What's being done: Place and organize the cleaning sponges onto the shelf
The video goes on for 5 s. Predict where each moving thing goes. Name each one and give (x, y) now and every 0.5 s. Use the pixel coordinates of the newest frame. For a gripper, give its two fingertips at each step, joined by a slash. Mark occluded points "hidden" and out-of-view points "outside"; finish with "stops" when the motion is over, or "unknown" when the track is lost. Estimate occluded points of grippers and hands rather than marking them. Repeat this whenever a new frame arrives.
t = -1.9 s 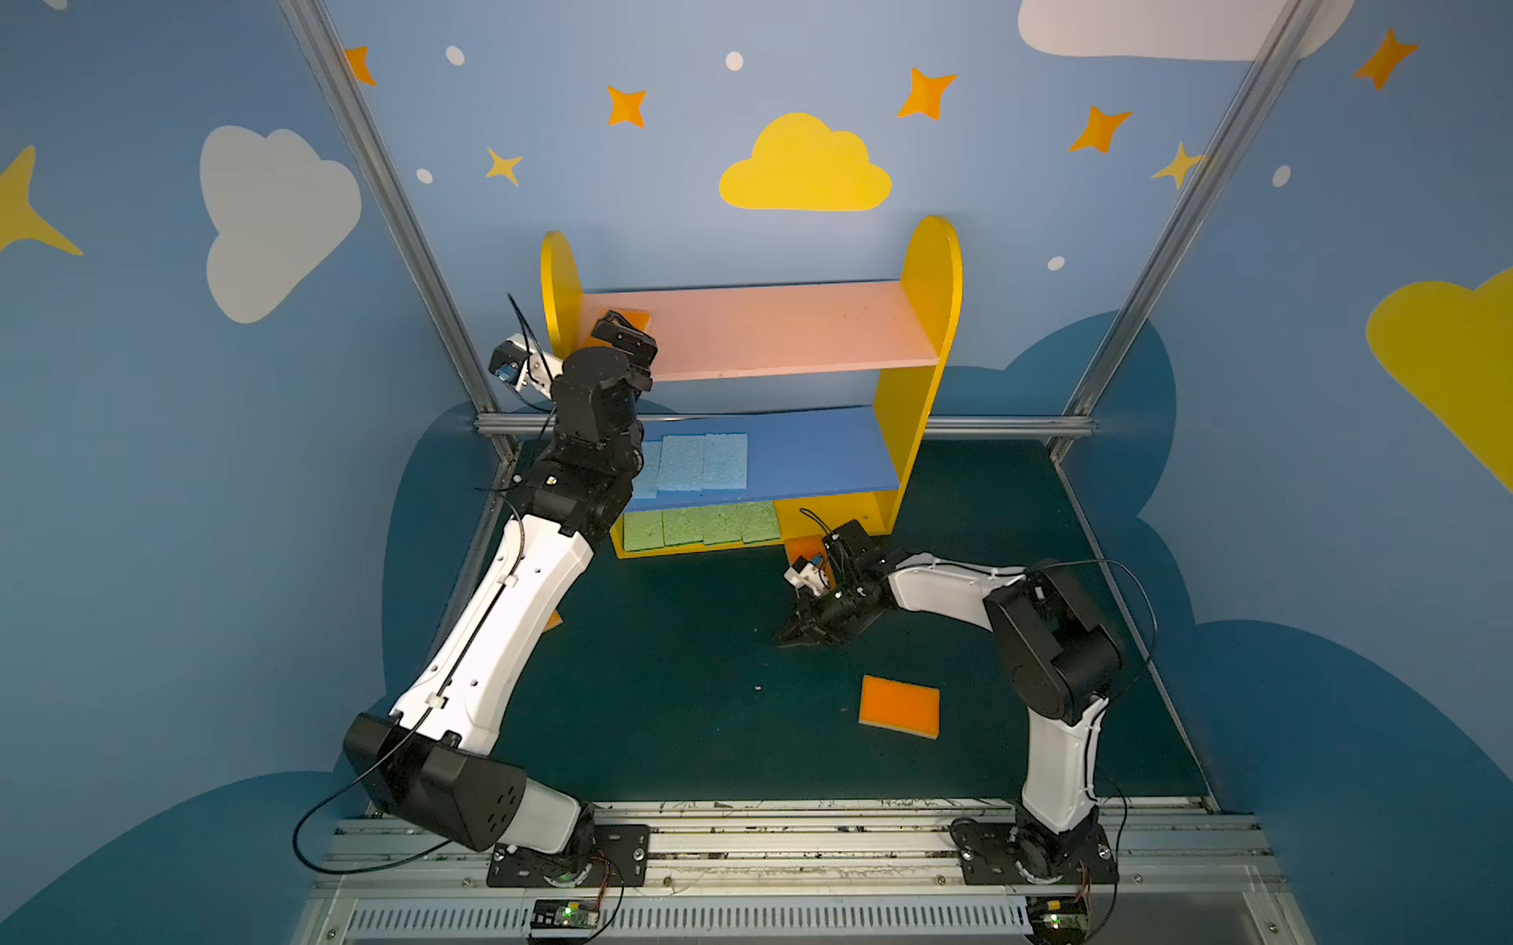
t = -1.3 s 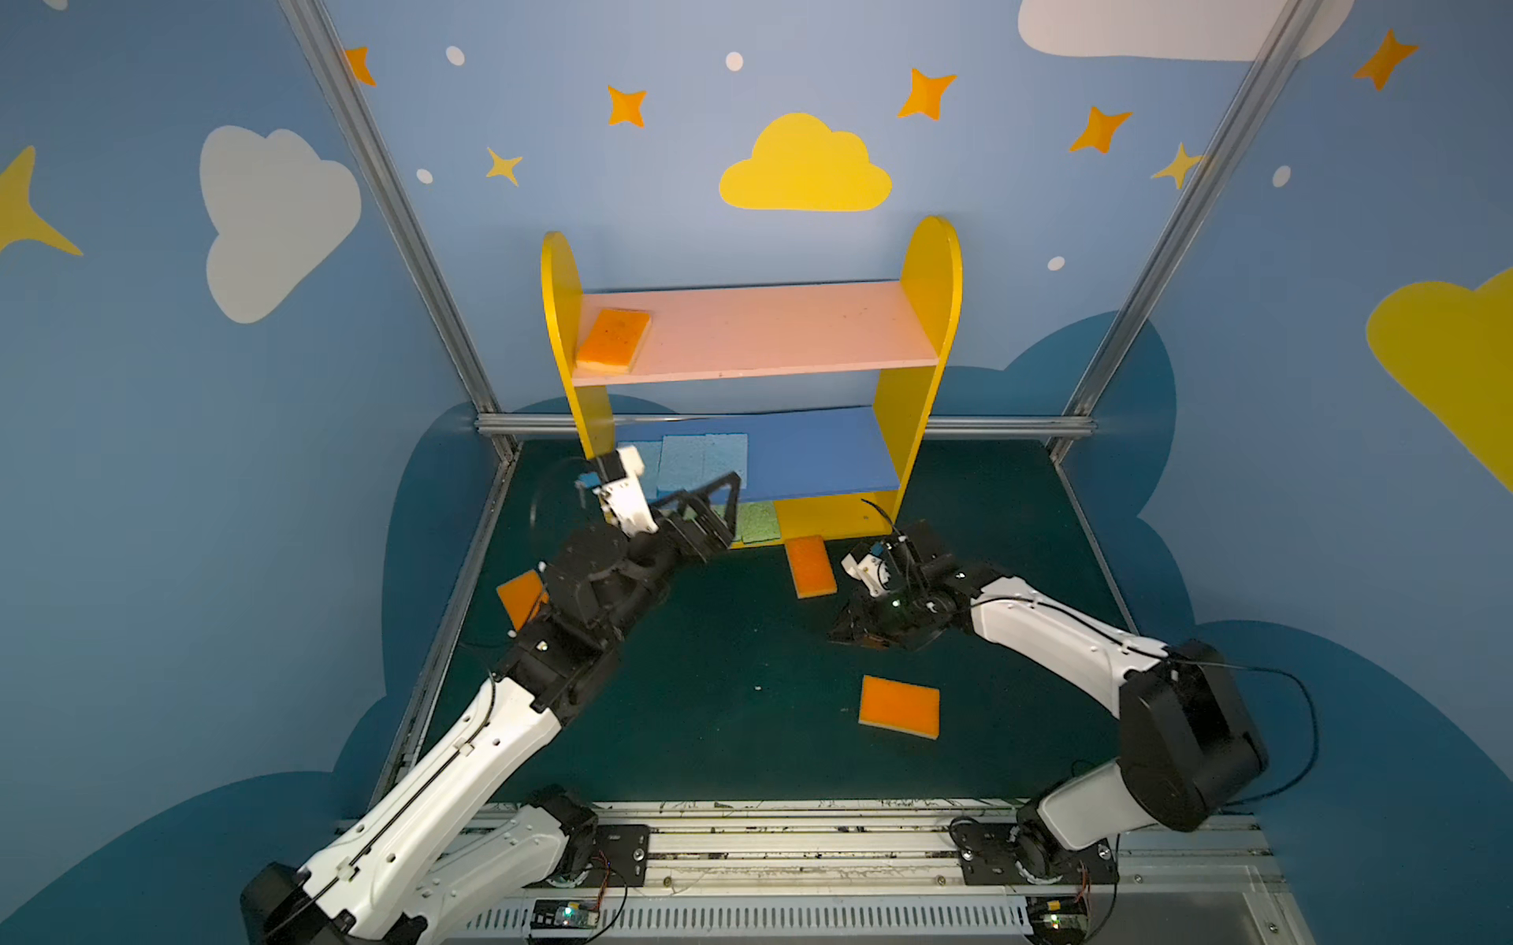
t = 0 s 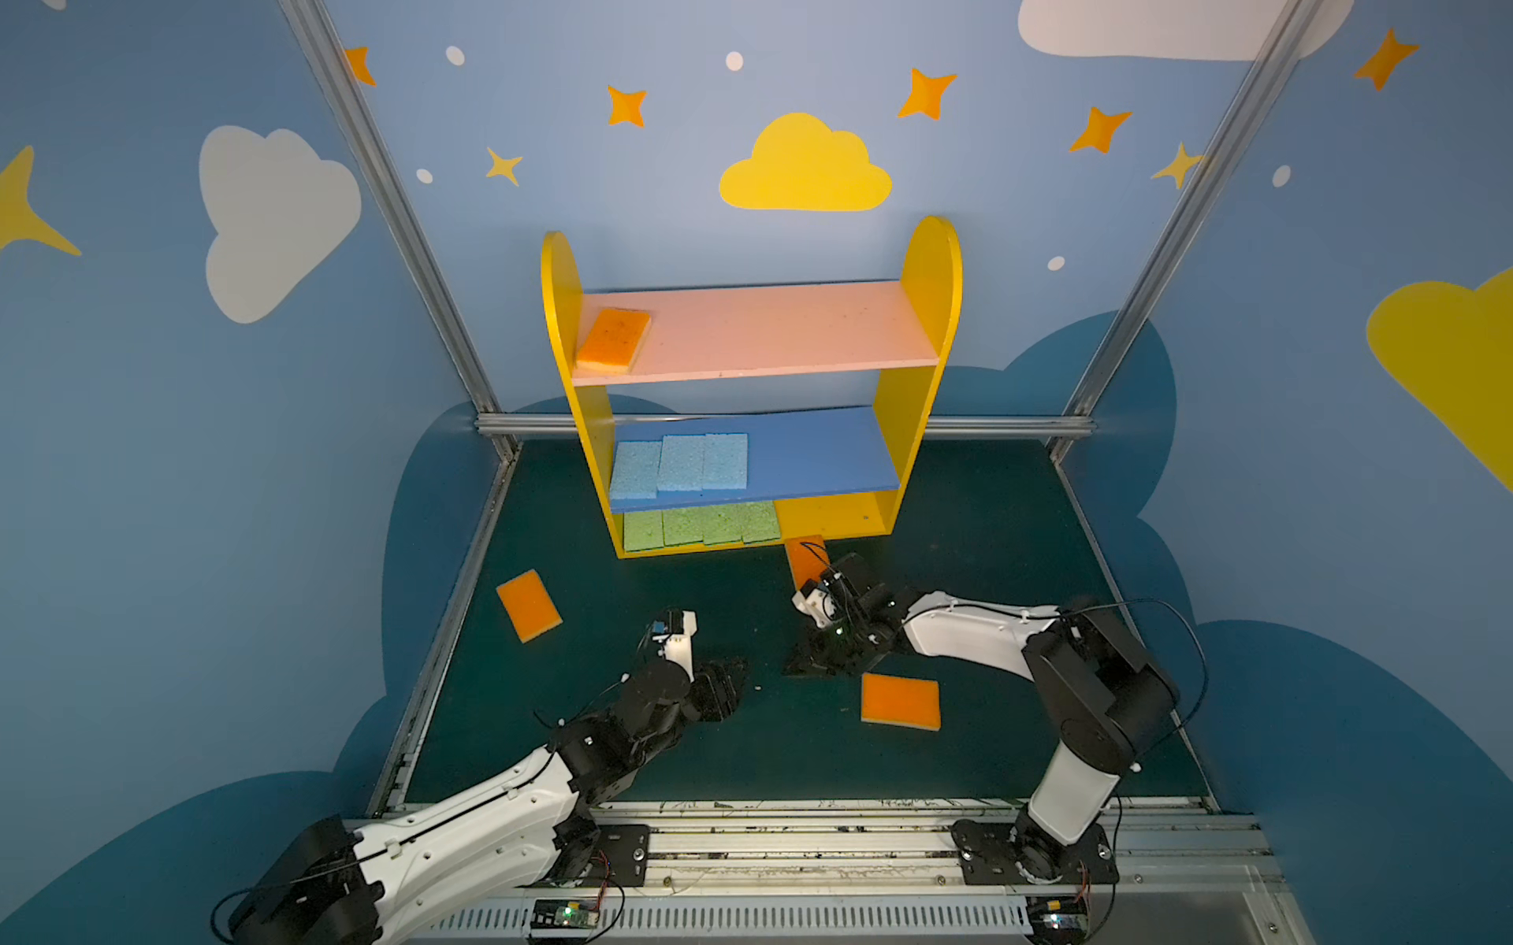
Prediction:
orange sponge: (901, 702) (901, 702) (901, 702) (901, 702) (899, 703) (885, 647) (852, 504) (784, 408) (698, 350) (665, 336) (672, 327)
robot's left gripper: (717, 666)/(747, 664) (783, 670)/(815, 673) (844, 692)/(872, 696) (850, 695)/(875, 697) (866, 689)/(874, 689) (868, 664)/(869, 664) (818, 536)/(819, 536) (730, 393)/(731, 392) (672, 383)/(673, 382) (643, 369)/(643, 368) (648, 356)/(650, 350)
robot's right gripper: (784, 672)/(784, 672) (882, 624)/(882, 625) (932, 629)/(934, 632) (935, 632)/(937, 634) (936, 631)/(938, 634) (938, 630)/(940, 632) (936, 634)/(937, 635) (917, 615)/(917, 616) (882, 588)/(882, 589) stops

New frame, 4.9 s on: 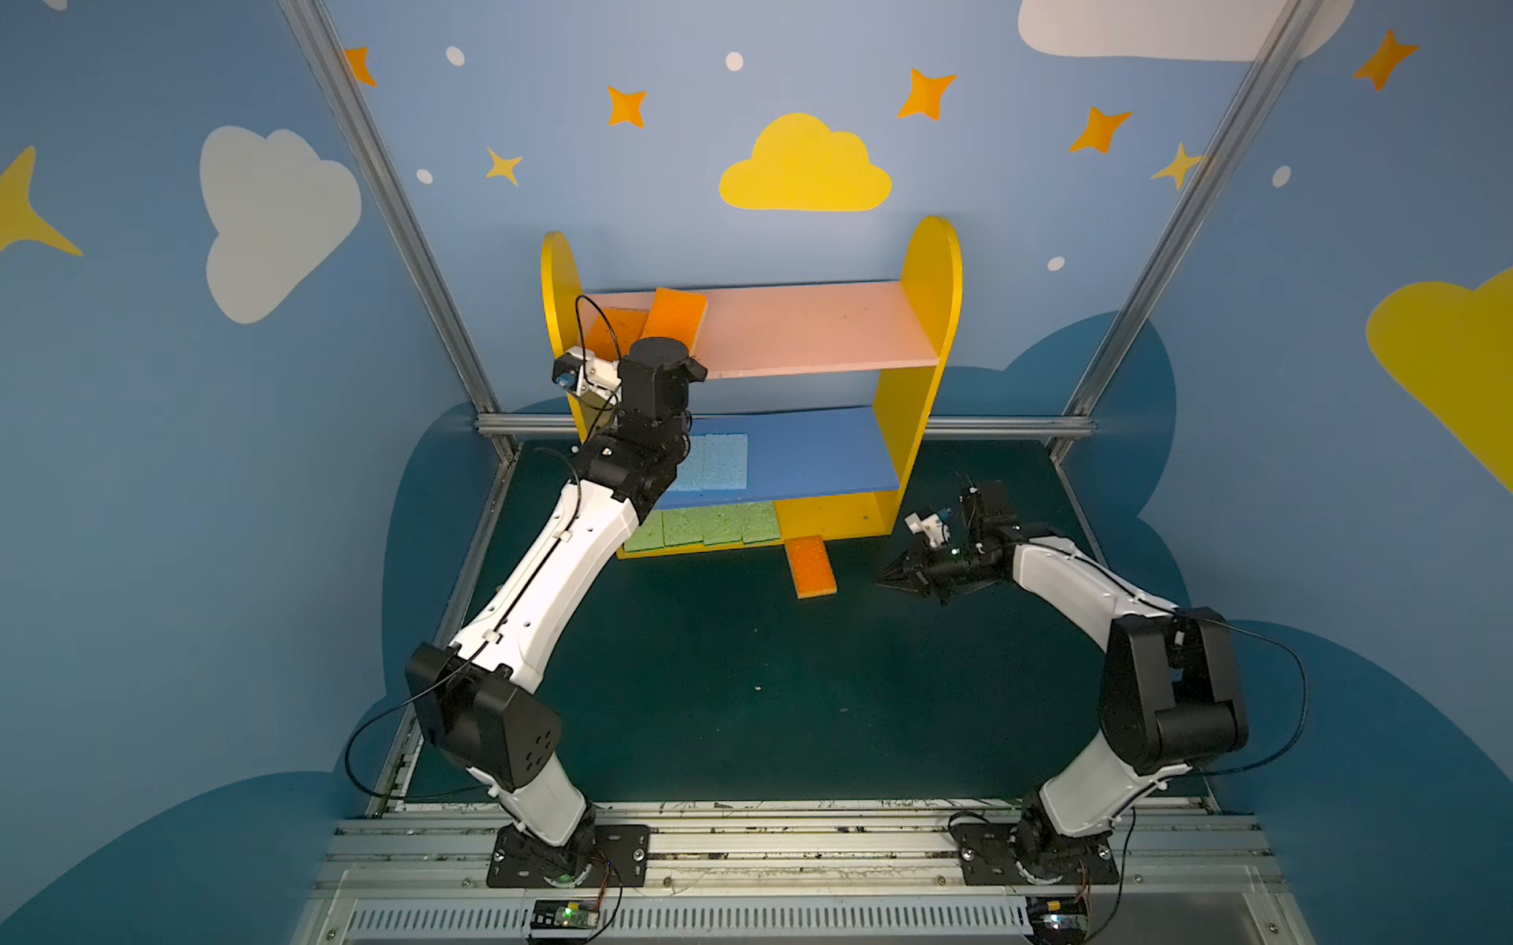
orange sponge: (811, 567) (811, 567) (811, 567) (811, 567) (810, 566) (809, 565) (824, 598) (832, 617) (832, 617) (820, 610) (818, 610)
robot's left gripper: (649, 355)/(649, 353) (646, 360)/(657, 315) (662, 409)/(694, 352) (678, 610)/(718, 586) (665, 653)/(708, 637) (665, 679)/(710, 661) (682, 663)/(729, 645) (699, 640)/(745, 626) (681, 656)/(727, 642) (671, 654)/(717, 638) (668, 657)/(715, 640)
robot's right gripper: (874, 581)/(874, 581) (873, 581)/(874, 582) (876, 600)/(876, 601) (855, 643)/(855, 643) (821, 583)/(821, 583) (804, 566)/(804, 566) (824, 612)/(826, 613) (826, 628)/(845, 616) (867, 652)/(870, 651) (832, 644)/(838, 641) (815, 659)/(831, 640)

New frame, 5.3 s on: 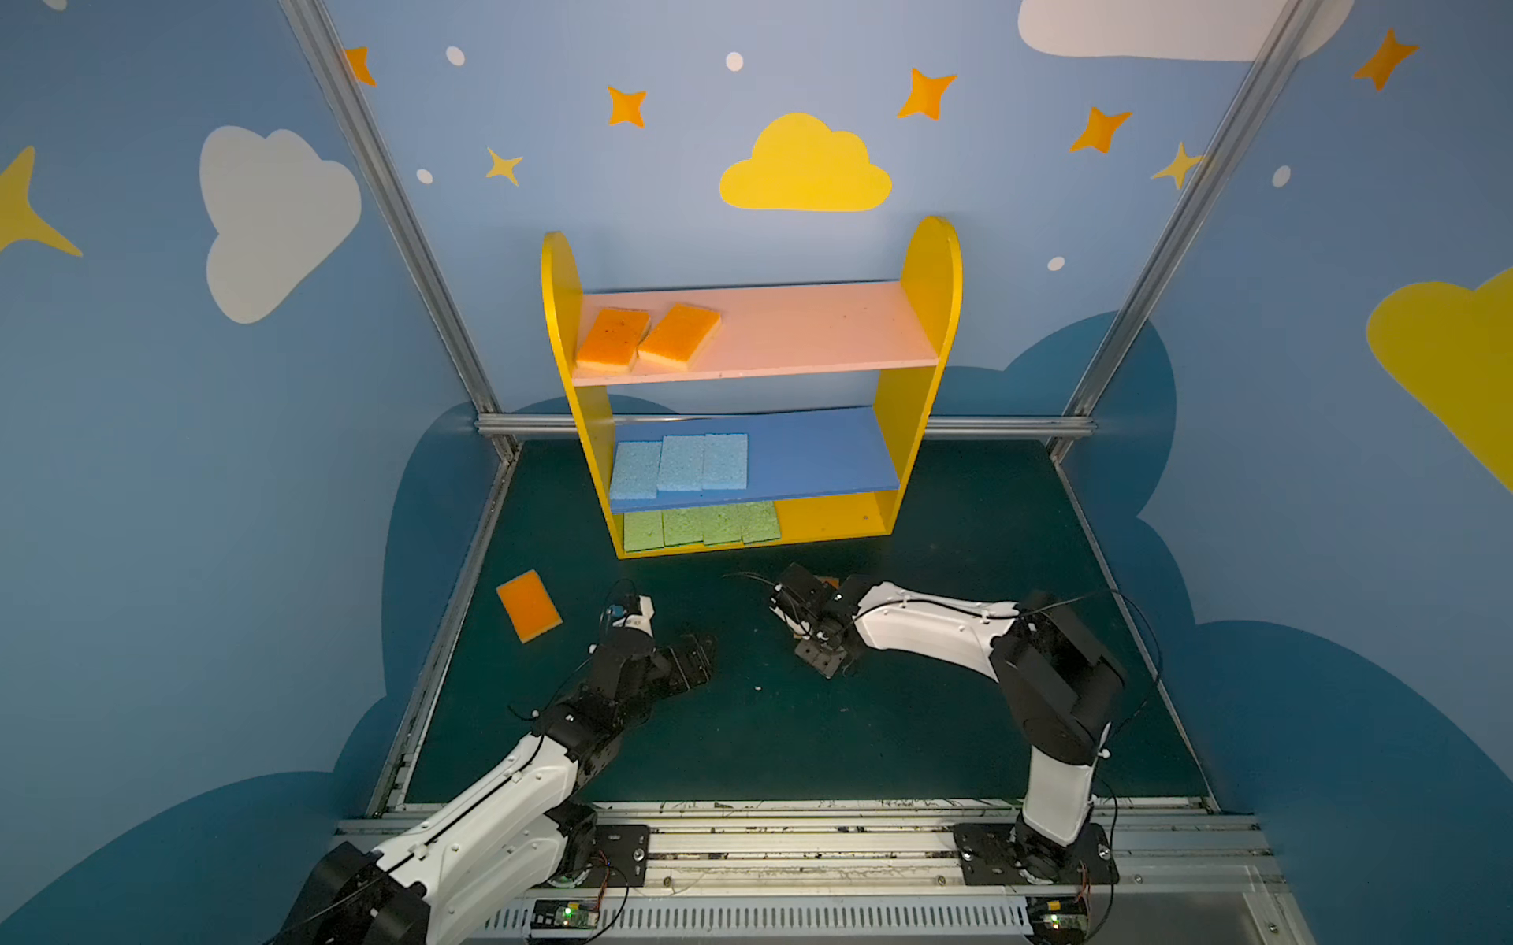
orange sponge: hidden (813, 605) (819, 597) (823, 572) (794, 479) (756, 361) (769, 341) (779, 337) stops
robot's left gripper: (667, 657)/(714, 641) (664, 657)/(711, 640) (665, 657)/(711, 639) (666, 650)/(712, 633) (663, 646)/(709, 630) (674, 645)/(719, 629) (679, 643)/(723, 627) (683, 628)/(728, 612) (688, 617)/(733, 600) (709, 550)/(744, 542) (742, 393)/(776, 395)
robot's right gripper: (819, 655)/(838, 628) (815, 648)/(829, 622) (821, 631)/(821, 630) (827, 604)/(827, 604) (807, 512)/(807, 512) (764, 406)/(765, 405) (768, 376)/(768, 375) (749, 368)/(755, 359) (762, 379)/(796, 344) (852, 335)/(883, 323) (888, 375)/(908, 373)

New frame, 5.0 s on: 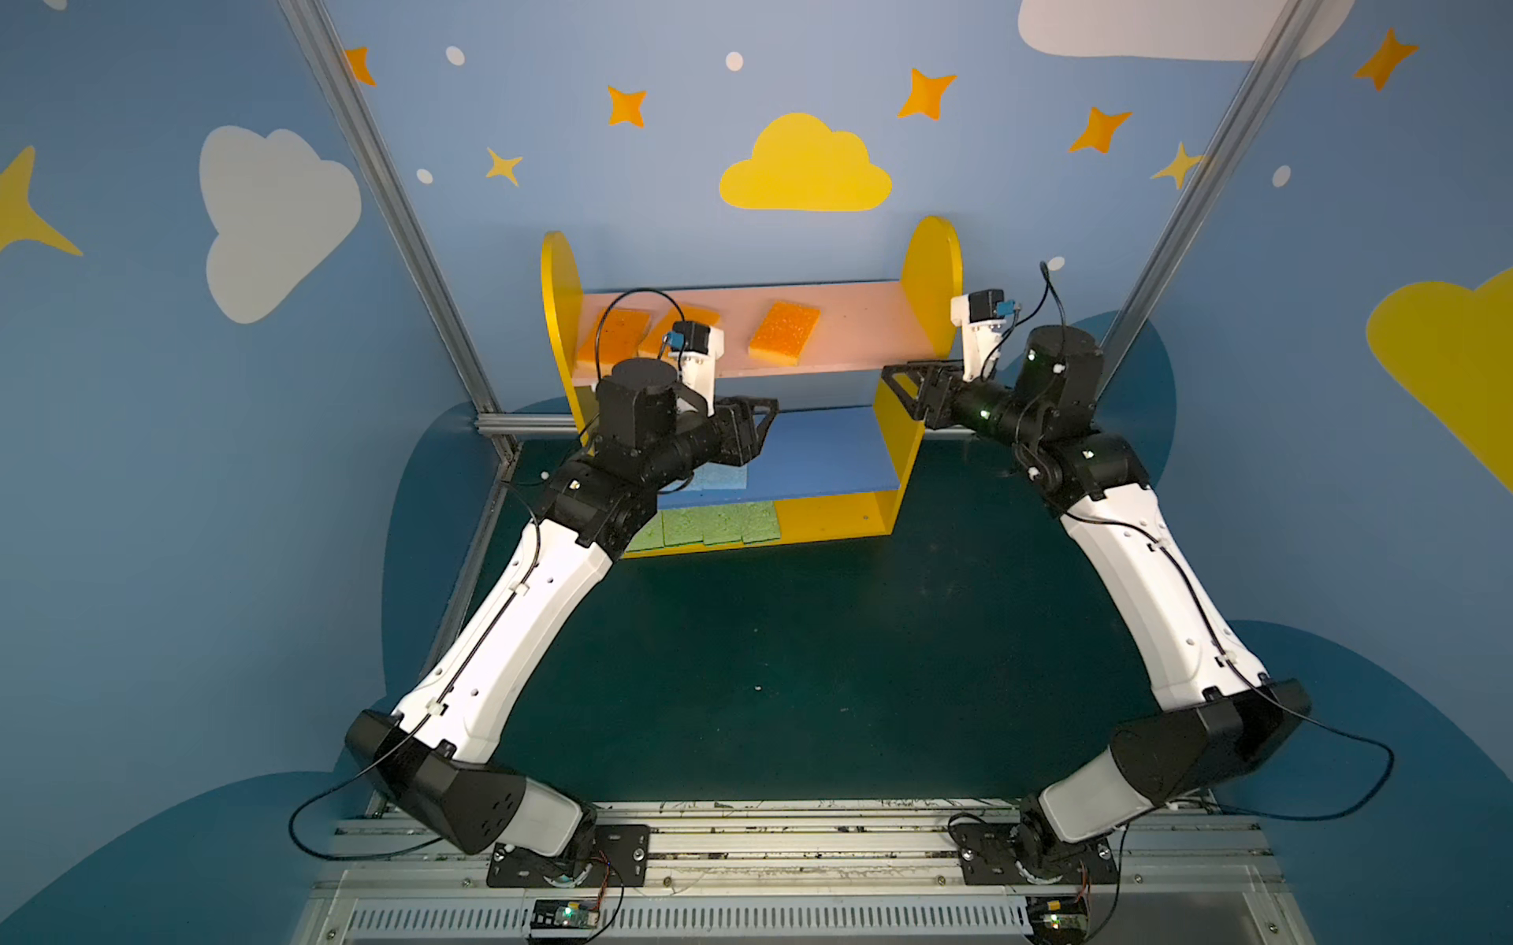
orange sponge: (785, 333) hidden hidden (783, 305) (772, 307) (756, 311) (766, 322) (766, 326) (766, 326) (766, 326) (803, 342)
robot's left gripper: (741, 402)/(773, 404) (771, 315)/(826, 330) (778, 327)/(841, 354) (757, 321)/(808, 338) (738, 324)/(784, 338) (745, 325)/(770, 333) (721, 298)/(769, 315) (741, 285)/(801, 304) (739, 288)/(789, 294) (765, 309)/(807, 316) (801, 333)/(841, 343)
robot's right gripper: (886, 370)/(906, 368) (915, 439)/(938, 436) (911, 458)/(935, 455) (905, 460)/(928, 459) (903, 463)/(924, 462) (902, 463)/(923, 463) (900, 463)/(921, 463) (898, 464)/(918, 464) (886, 471)/(905, 472) stops

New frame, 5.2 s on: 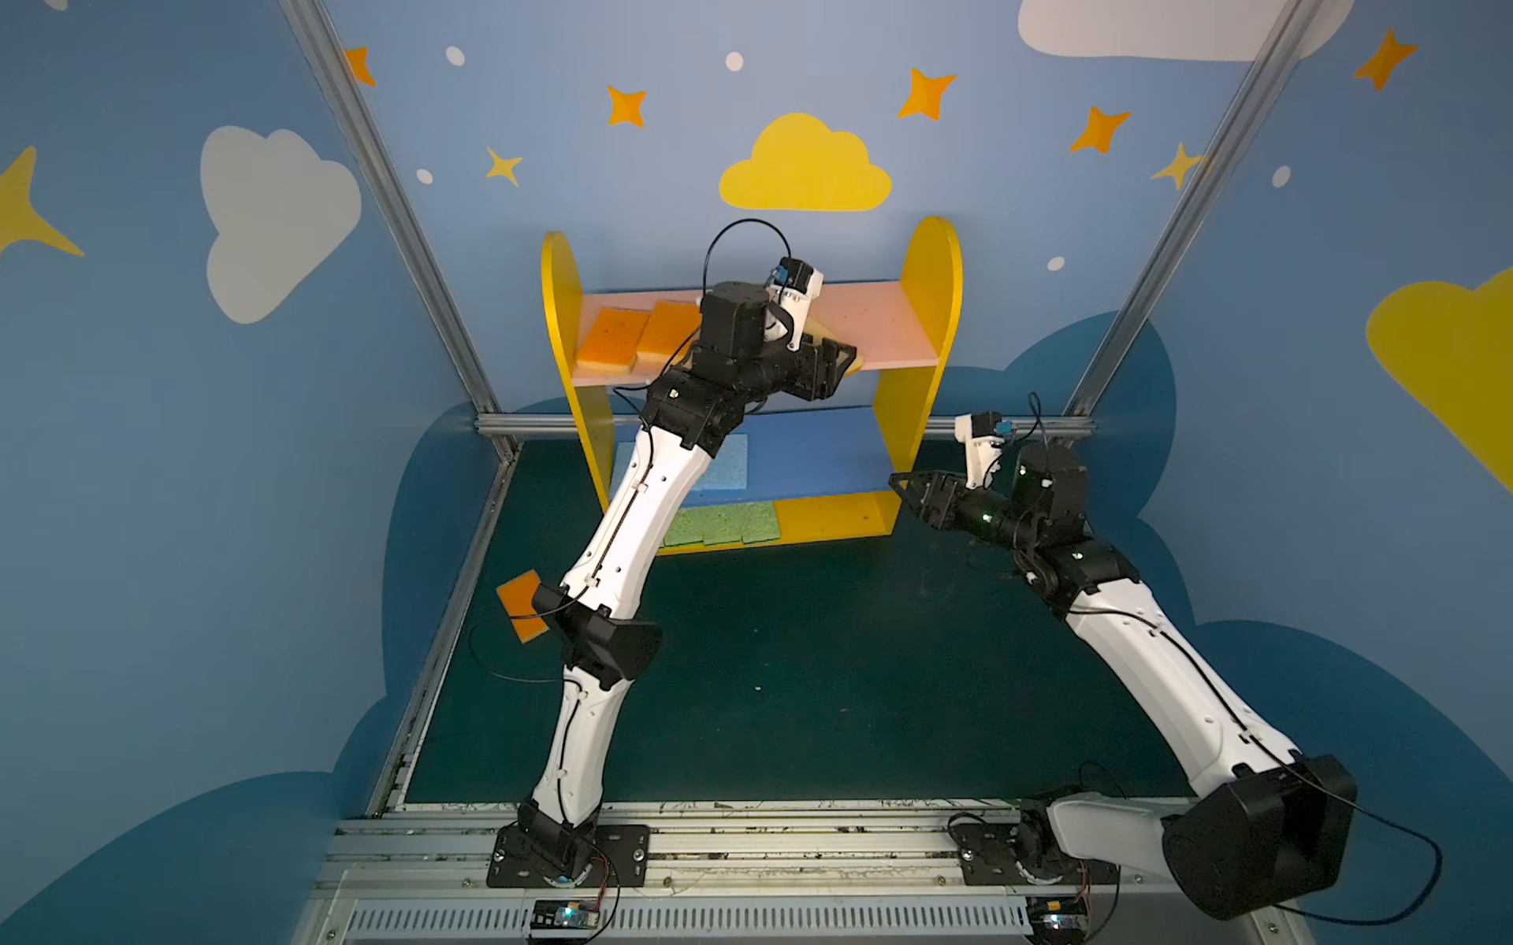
orange sponge: (669, 333) (669, 333) (669, 333) (669, 333) hidden hidden (674, 322) (685, 309) stops
orange sponge: (820, 350) (822, 350) (823, 352) (814, 354) (809, 362) (782, 349) (731, 328) (732, 322) (778, 291) (746, 330) (742, 340)
robot's left gripper: (811, 339)/(850, 350) (811, 341)/(847, 348) (811, 341)/(844, 346) (808, 340)/(839, 343) (797, 335)/(848, 339) (722, 373)/(783, 383) (678, 504)/(735, 511) (665, 545)/(721, 554) (662, 556)/(719, 565) (660, 541)/(719, 550) (668, 407)/(727, 418)
robot's right gripper: (892, 478)/(912, 480) (882, 442)/(896, 454) (864, 379)/(868, 397) (843, 361)/(845, 374) (837, 364)/(838, 366) (819, 376)/(821, 377) (742, 353)/(743, 351) (755, 337)/(756, 336) (793, 313)/(794, 312) (744, 349)/(781, 316) (779, 356)/(823, 326)

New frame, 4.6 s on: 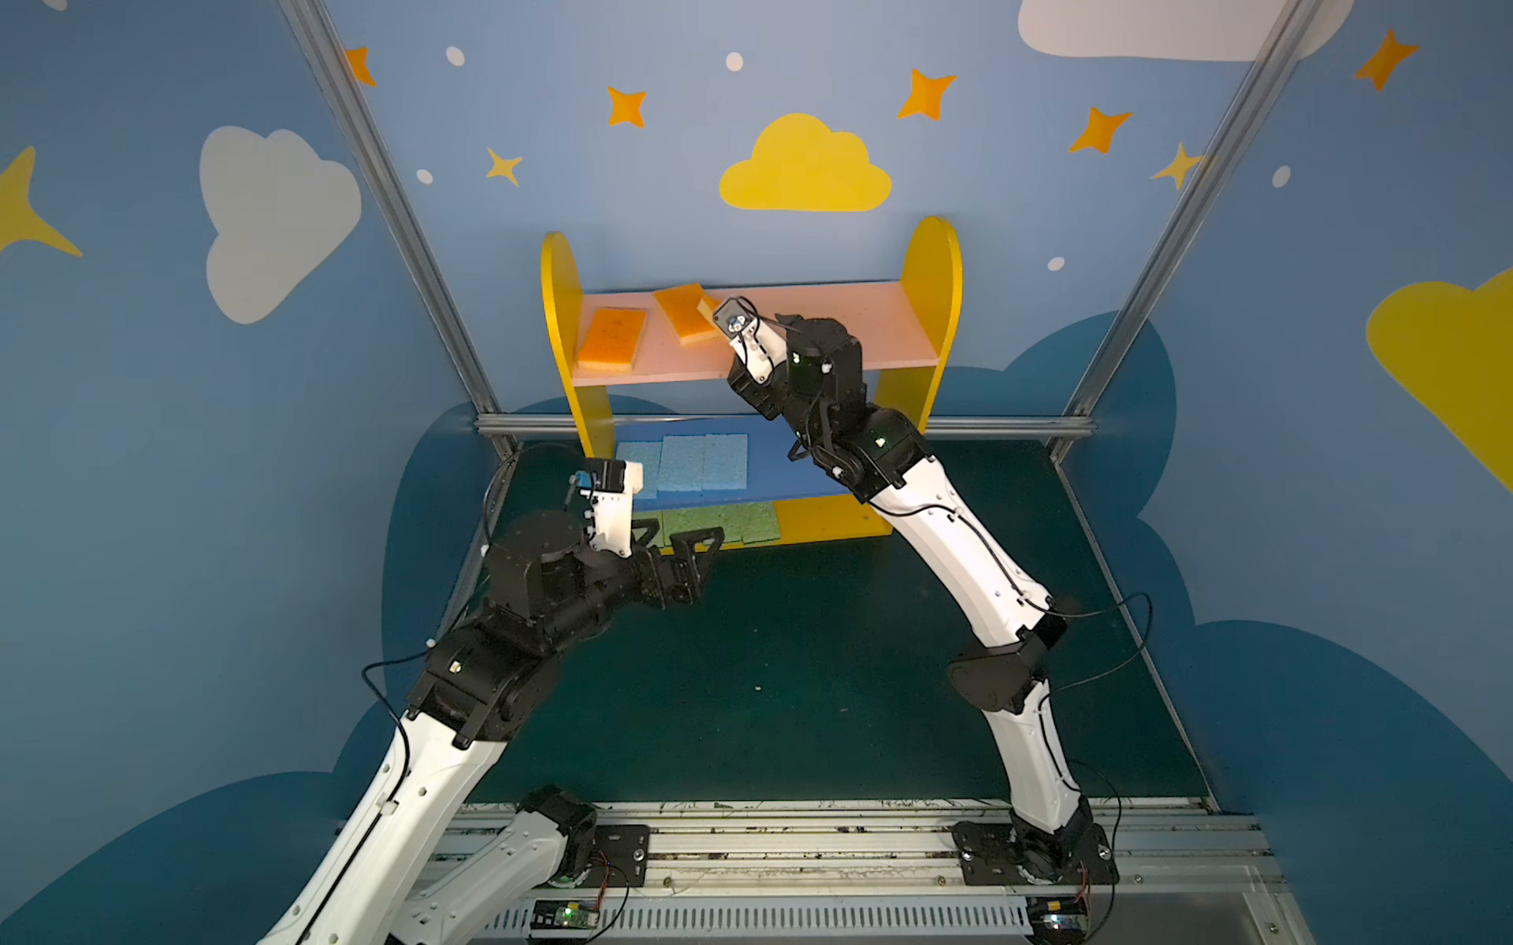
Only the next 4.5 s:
orange sponge: (740, 338) (742, 340) (742, 340) (738, 343) (735, 345) (735, 345) (739, 341) (780, 333) (806, 343) (827, 345)
robot's left gripper: (661, 523)/(720, 533) (672, 377)/(717, 384) (680, 298)/(709, 297) (665, 291)/(690, 287) (681, 296)/(705, 292) (690, 297)/(713, 293) (690, 296)/(714, 292) (693, 289)/(718, 286) (713, 294)/(736, 291) (715, 311)/(737, 306)
robot's right gripper: (742, 354)/(780, 320) (803, 345)/(845, 321) (799, 347)/(837, 328) (758, 369)/(788, 345) (733, 379)/(766, 348) (723, 382)/(761, 347) (732, 373)/(760, 350) (772, 363)/(800, 346) (806, 373)/(835, 357) (824, 376)/(852, 362)

